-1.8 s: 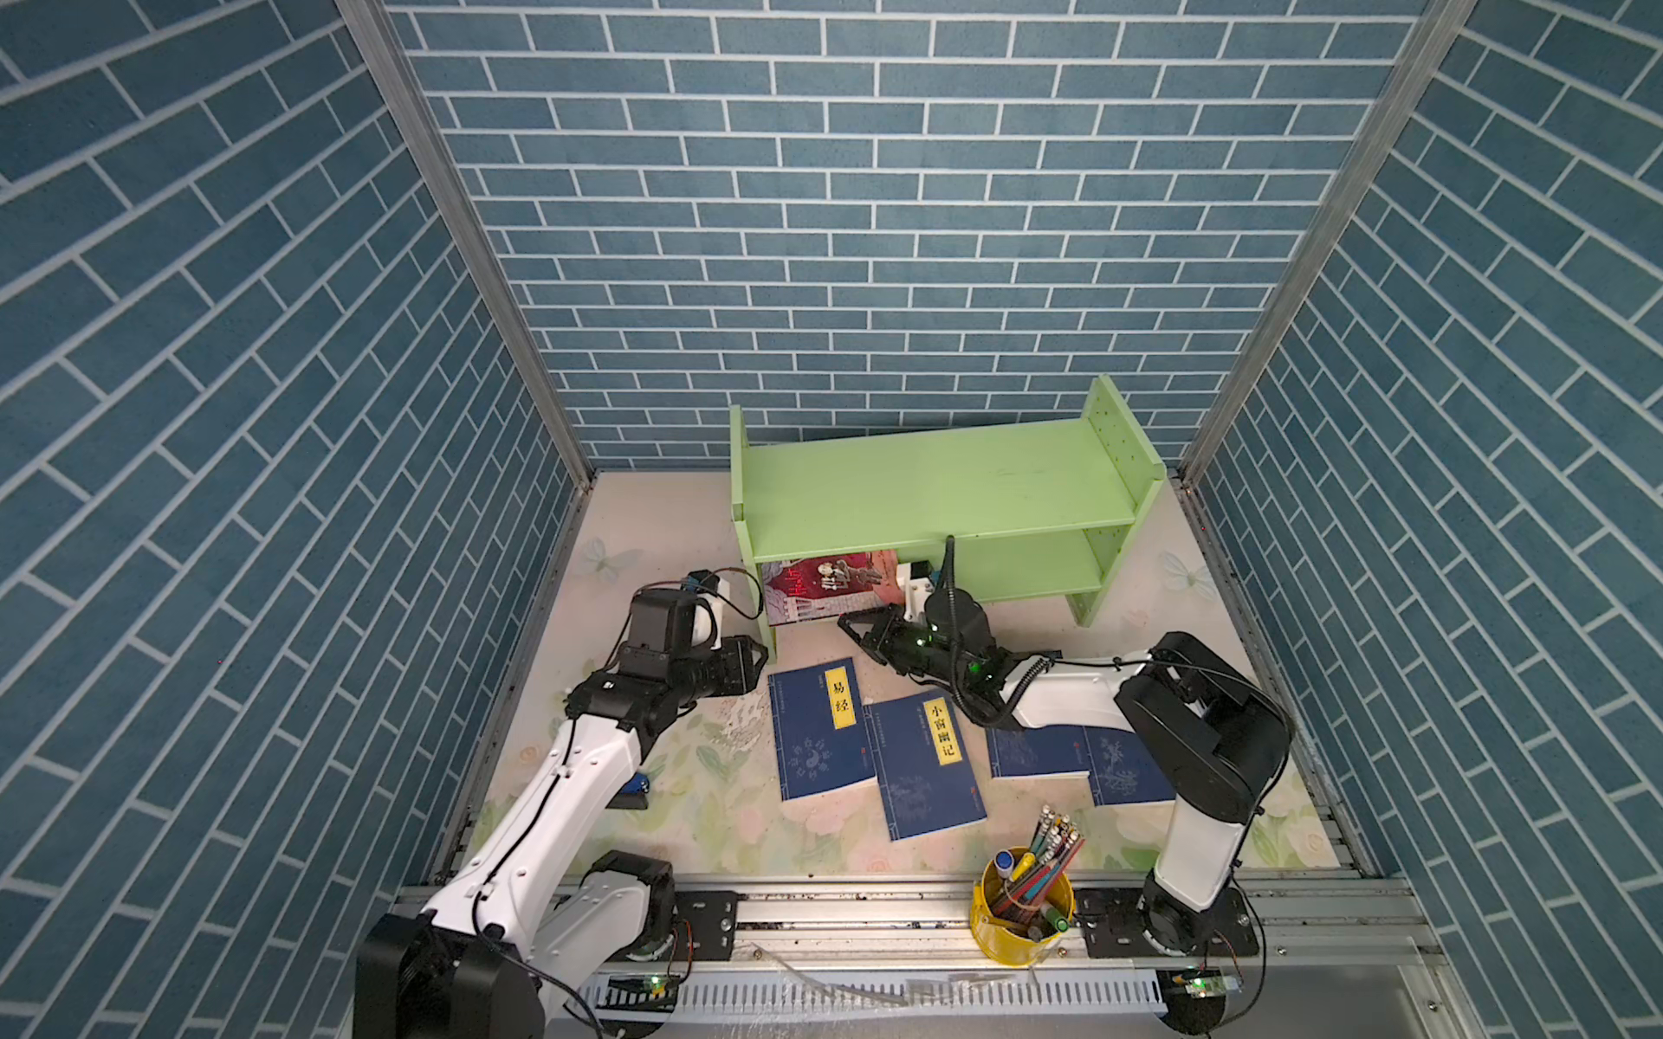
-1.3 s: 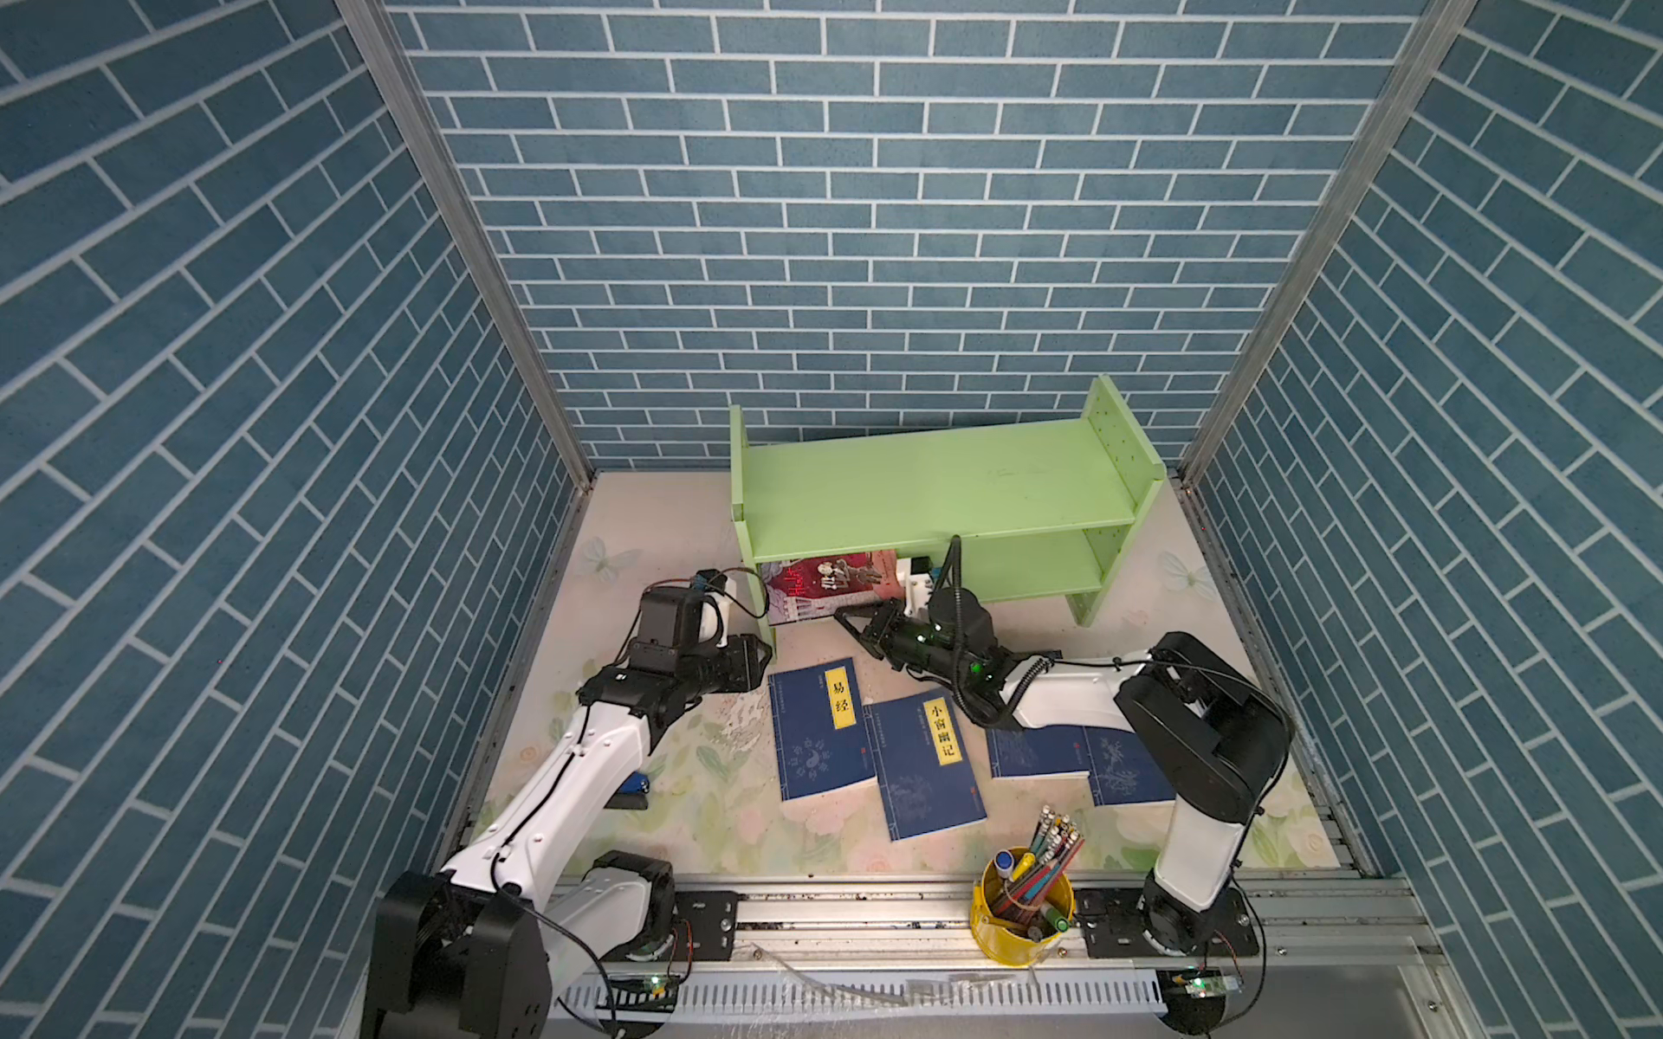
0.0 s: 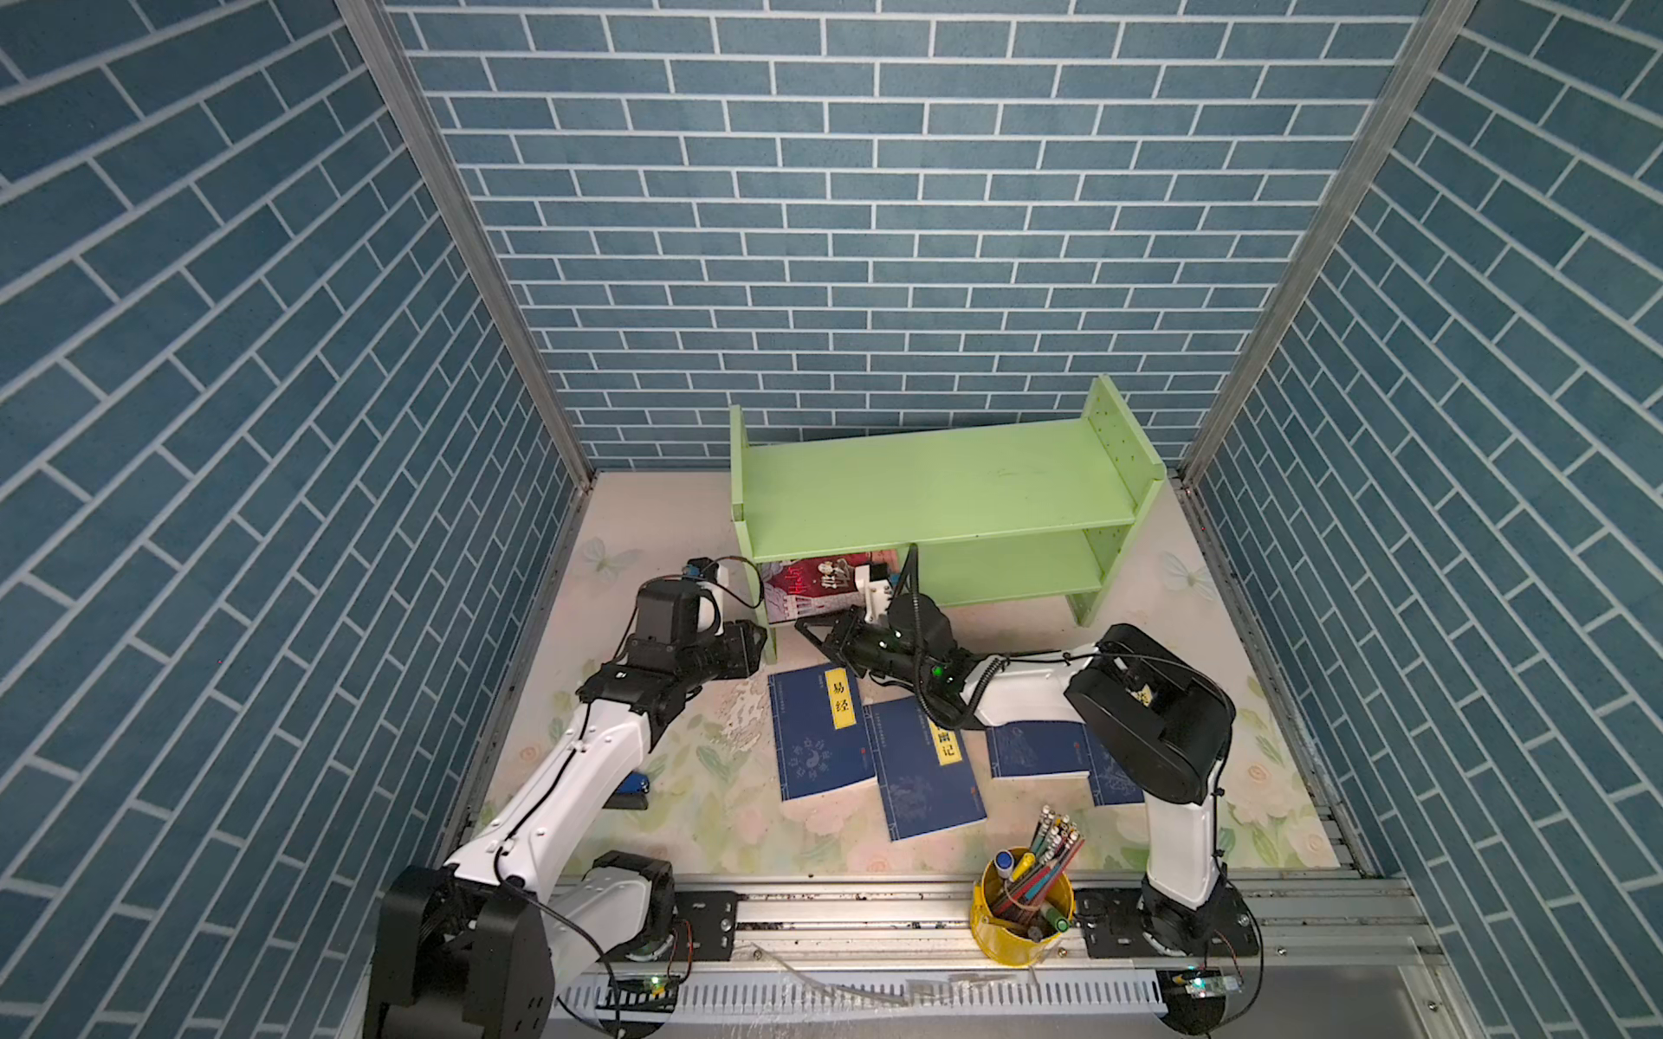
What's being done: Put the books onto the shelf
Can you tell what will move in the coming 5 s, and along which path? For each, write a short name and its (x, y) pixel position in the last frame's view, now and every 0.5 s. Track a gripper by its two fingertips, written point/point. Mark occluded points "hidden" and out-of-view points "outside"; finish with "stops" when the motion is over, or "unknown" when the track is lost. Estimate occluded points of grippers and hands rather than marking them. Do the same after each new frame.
robot's left gripper: (736, 636)/(765, 634) (735, 636)/(765, 633) (732, 641)/(763, 638) (741, 666)/(773, 660) (747, 718)/(778, 704) (750, 756)/(780, 736) (766, 742)/(796, 727) (830, 741)/(858, 737) (887, 781)/(916, 788) (874, 800)/(906, 809) (886, 800)/(917, 809)
robot's right gripper: (796, 624)/(796, 625) (790, 623)/(790, 623) (798, 634)/(798, 634) (871, 657)/(876, 661) (954, 698)/(966, 708) (940, 716)/(954, 726) (956, 733)/(975, 743) (961, 751)/(983, 762) stops

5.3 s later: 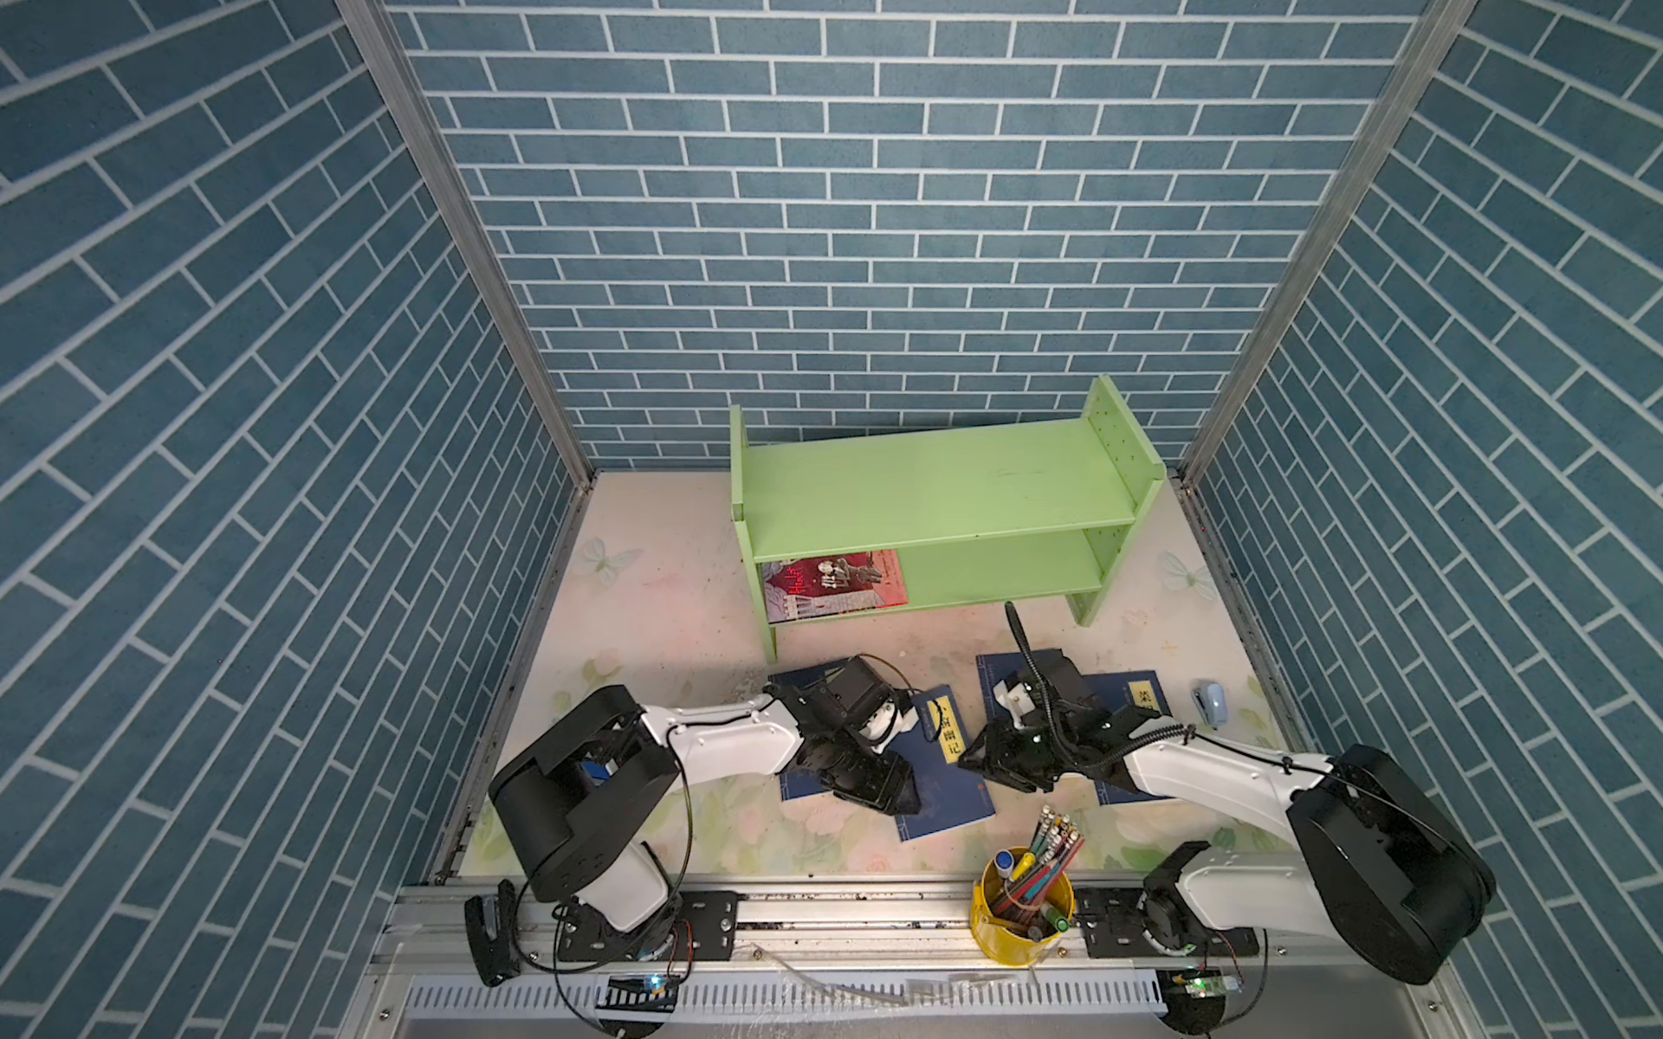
blue book with four-character yellow label: (930, 761) (933, 761) (935, 757) (934, 743) (930, 729) (926, 716) (921, 697) (914, 677) (912, 673) (895, 600) (874, 509)
robot's left gripper: (887, 800)/(918, 810) (887, 798)/(918, 810) (889, 796)/(918, 810) (868, 730)/(892, 740) (854, 713)/(874, 720) (838, 705)/(850, 708) (836, 689)/(844, 688) (851, 643)/(856, 635) (856, 624)/(856, 622) (855, 585)/(856, 585) (822, 456)/(825, 456)
robot's right gripper: (959, 765)/(977, 773) (957, 770)/(971, 777) (960, 766)/(964, 768) (964, 758)/(967, 760) (958, 737)/(961, 738) (958, 712)/(961, 713) (960, 692)/(962, 693) (950, 676)/(951, 677) (945, 673)/(950, 675) (1005, 619)/(1029, 623) (1012, 548)/(1033, 553)

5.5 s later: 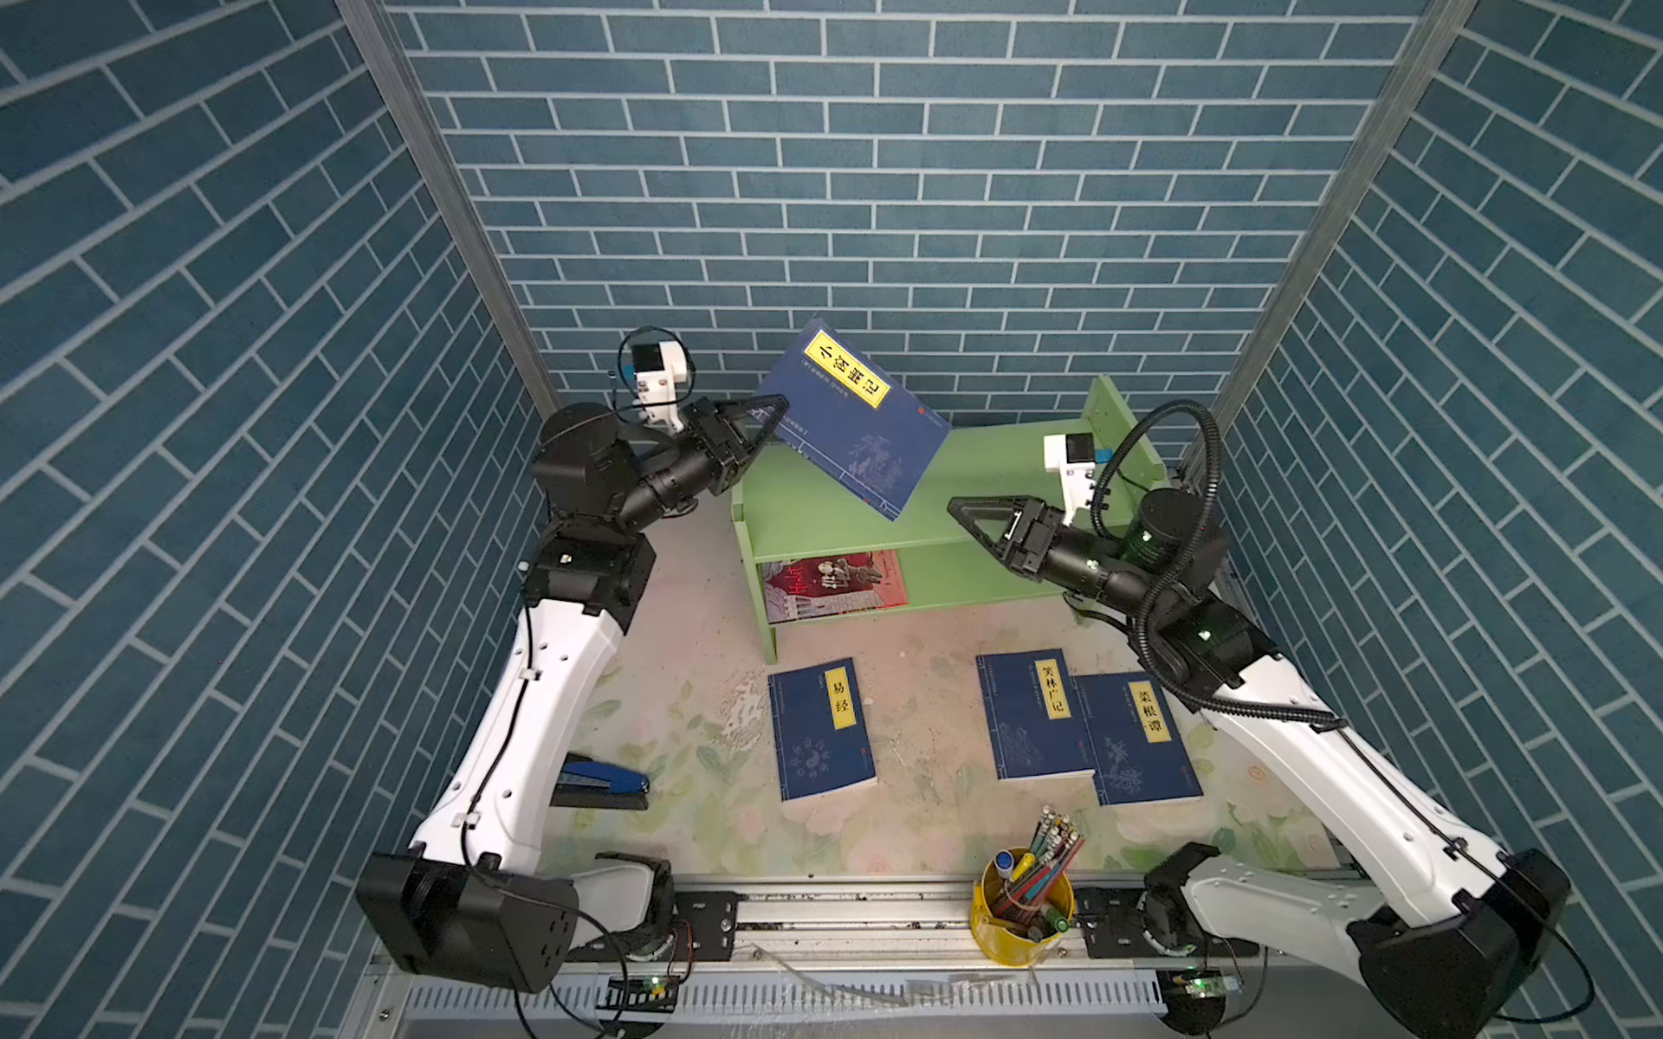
blue book with four-character yellow label: (852, 418) (858, 418) (862, 438) (885, 486) (902, 531) (904, 553) (893, 542) (886, 535) (881, 530) (883, 516) (883, 498)
robot's left gripper: (780, 403)/(782, 400) (783, 403)/(784, 399) (787, 431)/(789, 423) (805, 529)/(816, 530) (809, 566)/(818, 561) (817, 551)/(821, 541) (828, 533)/(828, 532) (824, 523)/(825, 522) (819, 521)/(820, 521) (774, 504)/(798, 502) (723, 454)/(769, 476)
robot's right gripper: (951, 504)/(961, 515) (903, 488)/(909, 499) (882, 477)/(882, 478) (936, 508)/(935, 509) (961, 564)/(960, 565) (957, 571)/(957, 572) (939, 564)/(938, 565) (935, 558)/(933, 562) (941, 554)/(940, 555) (941, 539)/(941, 540) (934, 515)/(935, 517)

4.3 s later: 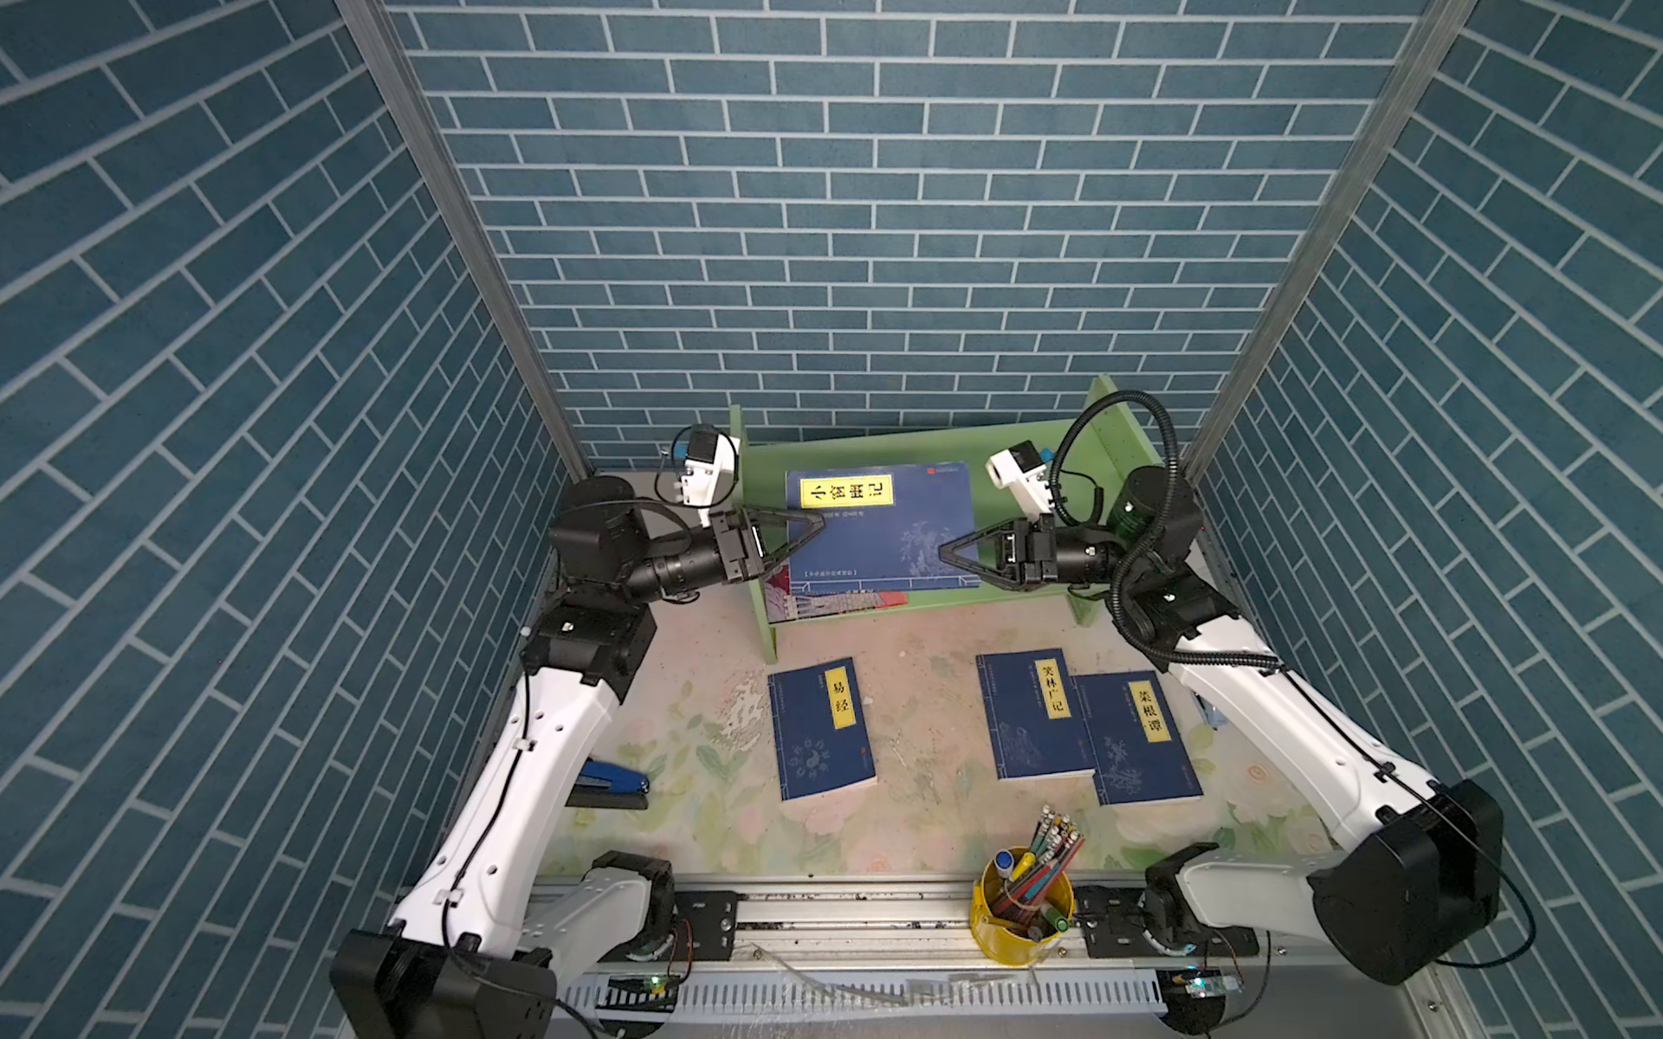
blue book with four-character yellow label: (881, 530) (886, 496) (878, 501) (867, 497) (855, 494) (858, 501) (860, 502) (859, 504) (848, 504) (837, 504) (828, 504)
robot's left gripper: (809, 526)/(821, 520) (728, 453)/(771, 476) (735, 469)/(777, 481) (741, 468)/(780, 479) (745, 472)/(782, 484) (747, 478)/(784, 490) (747, 481)/(783, 494) (745, 482)/(783, 496) (734, 495)/(779, 513) (716, 517)/(770, 542) (716, 518)/(770, 543)
robot's right gripper: (941, 552)/(940, 553) (942, 518)/(942, 520) (923, 516)/(924, 518) (906, 512)/(908, 514) (898, 507)/(900, 509) (901, 511)/(909, 519) (908, 507)/(923, 515) (914, 504)/(933, 510) (901, 505)/(917, 510) (891, 505)/(905, 509) (885, 505)/(900, 509)

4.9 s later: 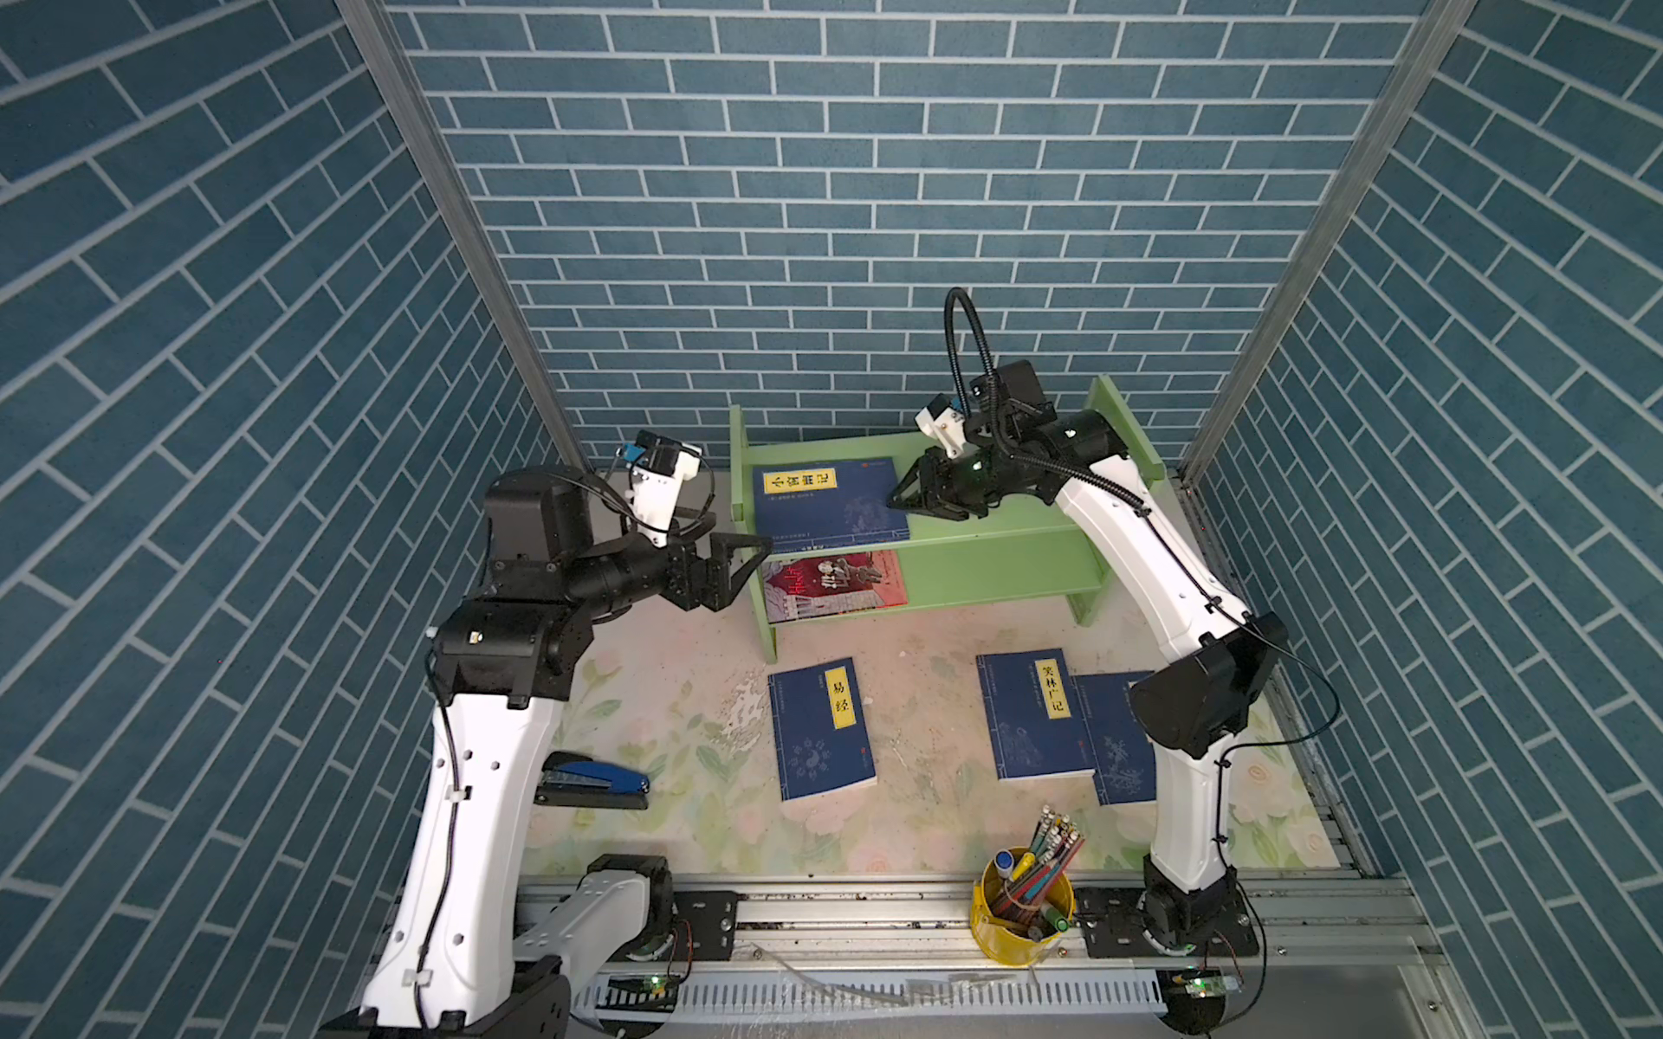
robot's left gripper: (716, 518)/(770, 543) (716, 518)/(770, 543) (712, 522)/(769, 543) (711, 662)/(763, 645) (726, 731)/(771, 693) (732, 738)/(776, 699) (770, 741)/(810, 709) (788, 745)/(830, 720) (775, 748)/(819, 729) (791, 746)/(831, 732) (795, 746)/(835, 735)
robot's right gripper: (886, 504)/(900, 509) (883, 506)/(897, 510) (883, 501)/(904, 506) (947, 528)/(968, 530) (964, 707)/(983, 704) (934, 749)/(953, 750) (915, 741)/(936, 745) (903, 751)/(926, 756) (882, 742)/(904, 748) (863, 752)/(883, 758) (868, 759)/(877, 762)

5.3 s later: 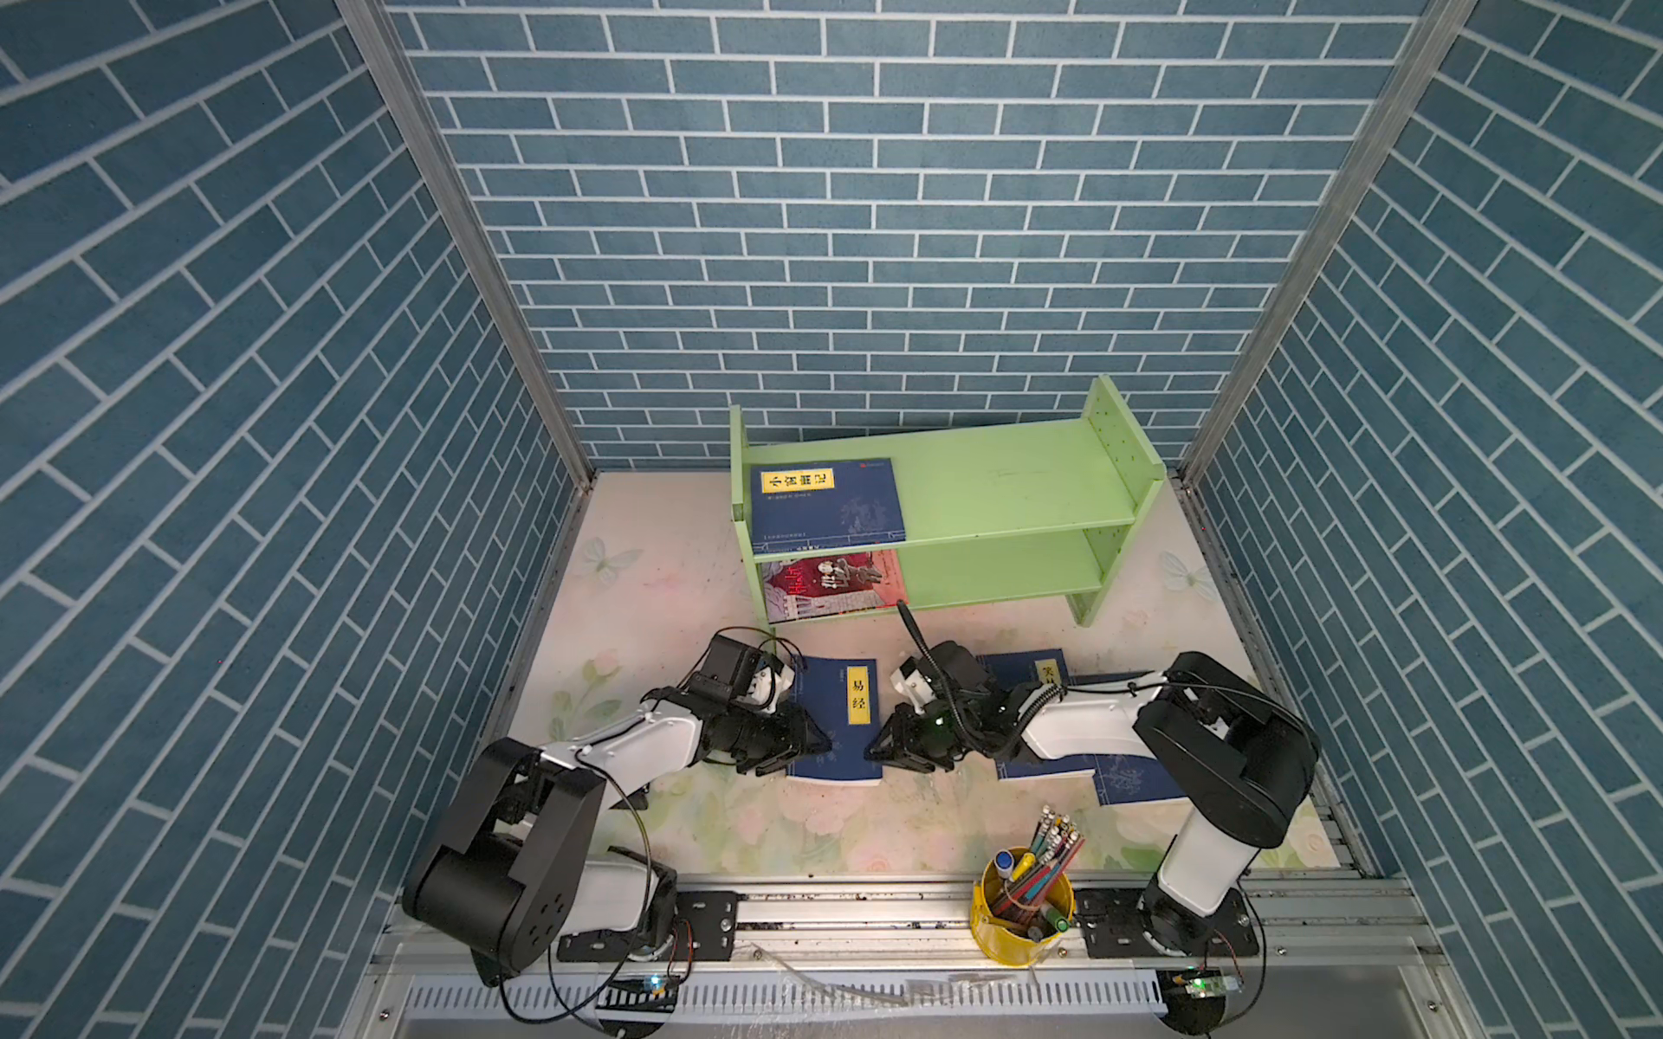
blue book with two-character yellow label: (837, 720) (841, 710) (845, 702) (850, 696) (857, 690) (865, 677) (867, 673) (866, 678) (883, 690) (914, 705) (933, 714)
robot's left gripper: (807, 758)/(831, 747) (825, 746)/(830, 743) (834, 734)/(839, 730) (842, 728)/(846, 724) (847, 722)/(851, 718) (855, 706)/(858, 702) (856, 703)/(859, 699) (850, 709)/(858, 699) (822, 716)/(845, 695) (820, 690)/(837, 675) (836, 674)/(843, 657)
robot's right gripper: (865, 757)/(875, 761) (866, 748)/(886, 758) (868, 738)/(886, 753) (868, 725)/(882, 743) (872, 722)/(884, 742) (881, 710)/(888, 734) (883, 700)/(885, 720) (885, 702)/(885, 706) (901, 714)/(902, 717) (946, 731)/(948, 733) (976, 752)/(978, 752)

